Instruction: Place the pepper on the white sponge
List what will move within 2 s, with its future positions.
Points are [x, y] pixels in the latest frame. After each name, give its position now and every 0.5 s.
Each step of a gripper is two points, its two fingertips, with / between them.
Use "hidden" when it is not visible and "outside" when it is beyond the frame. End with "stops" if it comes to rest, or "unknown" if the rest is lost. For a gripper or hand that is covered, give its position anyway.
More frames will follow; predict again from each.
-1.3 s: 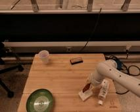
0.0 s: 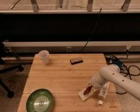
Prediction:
dark red pepper: [88, 90] [87, 91] [85, 92] [84, 94] [83, 93]
robot's right gripper: [89, 89]/[88, 89] [87, 90]/[87, 89] [85, 92]/[85, 91] [85, 94]/[83, 90] [88, 99]/[80, 85]

